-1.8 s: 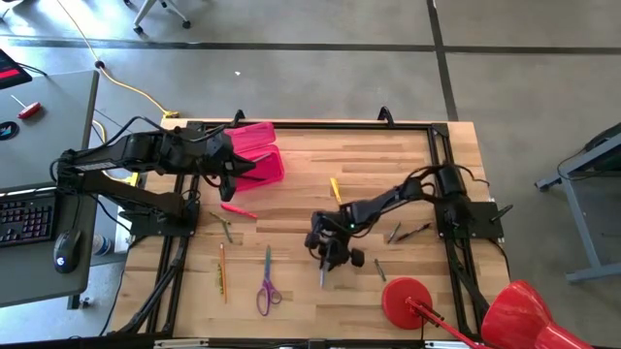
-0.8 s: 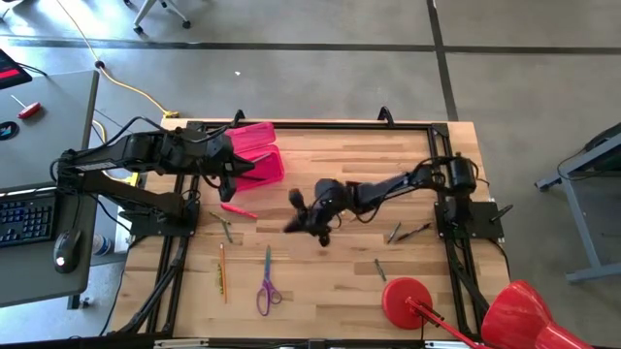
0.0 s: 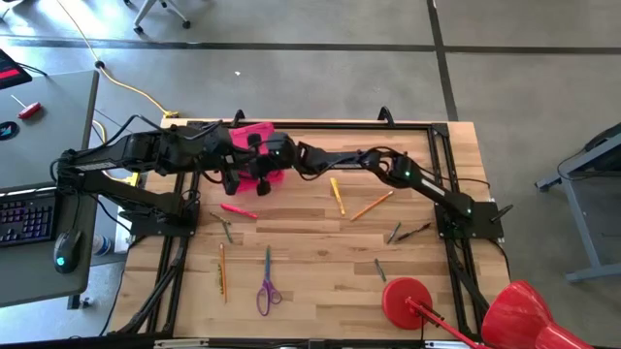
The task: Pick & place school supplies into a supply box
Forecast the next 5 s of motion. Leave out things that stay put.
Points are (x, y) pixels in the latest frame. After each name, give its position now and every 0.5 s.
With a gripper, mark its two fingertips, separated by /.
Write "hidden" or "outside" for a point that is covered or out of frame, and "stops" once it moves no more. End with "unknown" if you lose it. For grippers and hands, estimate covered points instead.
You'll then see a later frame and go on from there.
pink pen: (239, 210) (239, 210) (239, 210) (239, 210) (239, 210) (240, 210) (241, 199) (250, 170) (251, 170) (256, 170) (259, 170)
robot's left gripper: (255, 152)/(256, 155) (252, 155)/(253, 158) (248, 157)/(249, 160) (246, 155)/(247, 158) (246, 155)/(248, 158) (246, 155)/(248, 158) (247, 159)/(249, 162) (248, 160)/(249, 163) (243, 177)/(244, 180) (211, 207)/(211, 209) (215, 217)/(216, 220)
robot's right gripper: (235, 169)/(235, 168) (238, 172)/(238, 170) (234, 184)/(233, 179) (233, 207)/(233, 202) (247, 214)/(248, 210) (257, 215)/(257, 213) (257, 193)/(257, 192) (268, 168)/(268, 167) (269, 172)/(269, 168) (261, 187)/(261, 182) (263, 203)/(262, 197)

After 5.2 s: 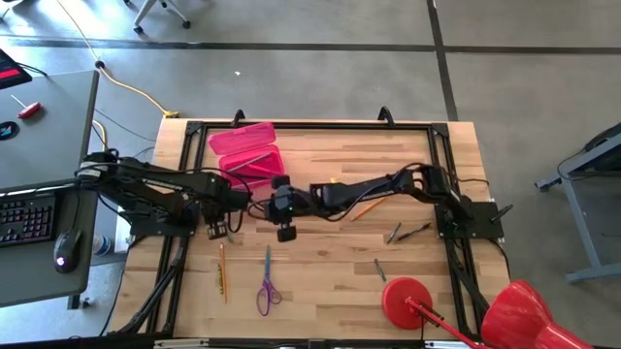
robot's left gripper: (214, 217)/(215, 219) (214, 216)/(215, 219) (226, 218)/(226, 220) (248, 208)/(248, 211) (251, 202)/(251, 205) (259, 205)/(258, 213) (282, 202)/(281, 208) (272, 190)/(272, 196) (273, 190)/(273, 195) (273, 191)/(274, 197) (281, 198)/(281, 204)
robot's right gripper: (264, 213)/(264, 207) (266, 220)/(265, 214) (298, 222)/(297, 216) (316, 217)/(316, 210) (322, 215)/(322, 209) (332, 212)/(332, 205) (356, 216)/(358, 211) (404, 236)/(403, 230) (405, 240)/(404, 234) (402, 239)/(402, 234) (386, 246)/(386, 244)

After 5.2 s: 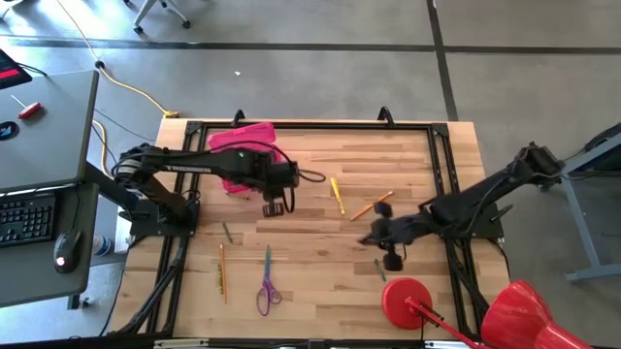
dark green crayon: hidden hidden hidden hidden (373, 215) hidden hidden hidden (374, 218) (379, 224) (379, 227)
robot's left gripper: (279, 183)/(280, 189) (256, 127)/(259, 134) (230, 121)/(233, 128) (231, 124)/(234, 131) (231, 123)/(234, 131) (231, 125)/(234, 132) (233, 127)/(236, 135) (233, 127)/(236, 135) (233, 127)/(236, 134) (236, 128)/(239, 136) (242, 131)/(244, 138)
robot's right gripper: (360, 243)/(360, 243) (285, 204)/(285, 204) (241, 169)/(241, 169) (254, 169)/(254, 166) (265, 177)/(263, 171) (331, 184)/(331, 177) (353, 215)/(353, 208) (361, 213)/(361, 207) (366, 212)/(365, 207) (363, 217)/(362, 212) (356, 215)/(356, 214)

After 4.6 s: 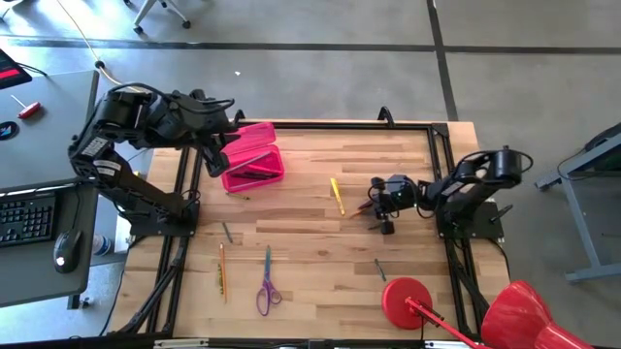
dark green crayon: (379, 225) (378, 228) (377, 225) (377, 219) (376, 215) (373, 210) (372, 207) hidden hidden hidden (372, 207)
orange pencil: (372, 206) hidden hidden hidden hidden (256, 171) stops
robot's right gripper: (362, 217)/(361, 214) (354, 216)/(354, 216) (303, 194)/(303, 194) (243, 179)/(243, 179) (242, 171)/(242, 169) (249, 173)/(249, 169) (306, 165)/(308, 162) (344, 187)/(345, 186) (339, 194)/(340, 193) (338, 194)/(343, 189) (328, 199)/(332, 195)

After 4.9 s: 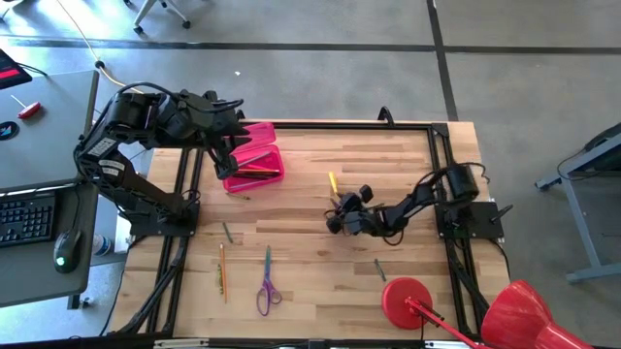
yellow pen: (335, 190) (336, 185) (336, 184) (335, 186) (331, 191) (330, 191) (310, 189) (266, 179) (263, 175) (259, 171) (256, 170)
robot's left gripper: (248, 132)/(251, 139) (248, 132)/(251, 139) (248, 132)/(251, 139) (248, 132)/(251, 139) (248, 132)/(251, 139) (248, 132)/(251, 140) (249, 134)/(251, 141) (249, 136)/(252, 143) (246, 140)/(248, 147) (242, 157)/(245, 163) (243, 160)/(245, 167)
robot's right gripper: (331, 199)/(335, 195) (331, 196)/(336, 194) (334, 194)/(336, 193) (325, 196)/(329, 193) (327, 200)/(334, 196) (334, 198)/(338, 196) (313, 198)/(314, 197) (262, 176)/(262, 175) (256, 171)/(257, 167) (247, 199)/(245, 193) (279, 292)/(274, 290)

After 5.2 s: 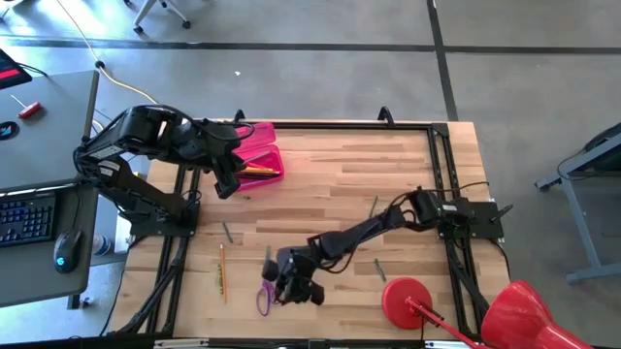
pink pen: (260, 170) (260, 170) (260, 170) (260, 170) (260, 170) (260, 170) (260, 170) (259, 167) (257, 160) stops
purple scissors: (268, 284) (268, 284) (268, 284) (268, 284) (273, 279) (279, 274) (284, 269) (273, 221) (242, 193) (227, 193) (227, 193)
robot's left gripper: (243, 161)/(246, 167) (248, 162)/(251, 167) (253, 162)/(255, 167) (253, 164)/(255, 169) (252, 166)/(255, 172) (252, 168)/(254, 174) (252, 168)/(254, 174) (252, 170)/(254, 175) (253, 169)/(254, 175) (253, 165)/(254, 172) (240, 183)/(242, 189)
robot's right gripper: (281, 303)/(276, 300) (277, 296)/(273, 293) (278, 304)/(274, 301) (282, 300)/(278, 297) (290, 295)/(288, 295) (297, 284)/(296, 283) (298, 278)/(297, 278) (286, 239)/(286, 239) (257, 177)/(257, 177) (255, 200)/(255, 200) (263, 198)/(263, 198)

